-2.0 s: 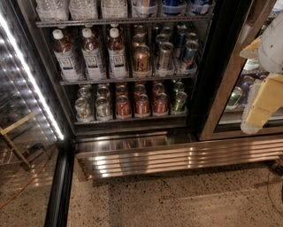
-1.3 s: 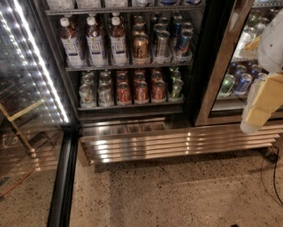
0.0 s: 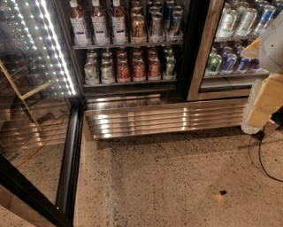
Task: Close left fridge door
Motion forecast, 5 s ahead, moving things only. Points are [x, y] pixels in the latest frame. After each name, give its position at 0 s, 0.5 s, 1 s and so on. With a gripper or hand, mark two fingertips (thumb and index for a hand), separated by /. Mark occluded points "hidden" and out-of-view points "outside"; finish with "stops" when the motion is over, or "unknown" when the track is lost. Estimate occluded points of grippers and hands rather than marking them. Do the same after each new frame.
steel-framed glass fridge door: [37, 109] [40, 94] [58, 79] [92, 66] [140, 64] [185, 62] [223, 64] [240, 83] [262, 135] [266, 168] [263, 178]
human hand: outside outside outside outside outside outside outside [23, 3]/[27, 3] [58, 1]/[61, 1] [68, 1]/[71, 2] [45, 5]/[49, 5]

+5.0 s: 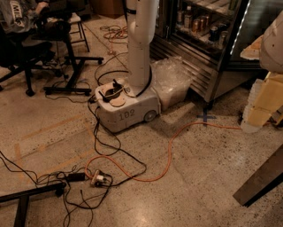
steel-framed glass fridge door: [263, 178] [262, 184] [253, 155] stops
robot gripper: [249, 130]/[241, 55] [249, 130]/[242, 54] [248, 129]/[241, 54] [234, 136]/[223, 55] [221, 143]/[206, 57] [220, 145]/[205, 57] [201, 131]/[191, 49] [181, 115]/[178, 42] [181, 116]/[178, 43] [183, 108]/[180, 39] [184, 106]/[180, 37]

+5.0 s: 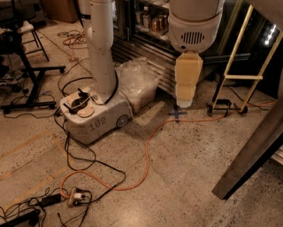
steel-framed glass fridge door: [253, 155] [253, 155] [253, 155] [250, 139] [242, 89] [239, 91] [237, 93] [233, 92] [230, 91] [228, 92] [230, 95]
robot gripper: [184, 106]/[180, 37] [191, 96]/[190, 30] [222, 83]/[223, 21] [216, 75]/[219, 16] [217, 76]/[219, 16] [216, 76]/[219, 16] [216, 76]/[219, 16] [217, 72]/[219, 24] [218, 68]/[220, 32] [219, 63]/[221, 41] [222, 55]/[224, 51]

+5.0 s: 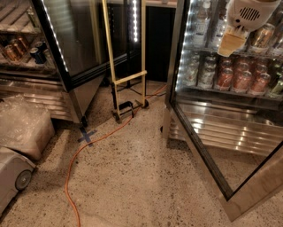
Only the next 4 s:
steel-framed glass fridge door: [230, 95] [211, 79] [200, 74] [193, 75] [186, 75] [181, 76] [176, 78] [171, 81] [170, 73]
robot gripper: [222, 55]/[224, 51] [222, 56]/[223, 52] [222, 57]/[223, 52] [222, 58]/[223, 53] [222, 58]/[223, 53] [222, 59]/[223, 54] [222, 59]/[223, 55] [222, 63]/[224, 58] [221, 62]/[222, 56]

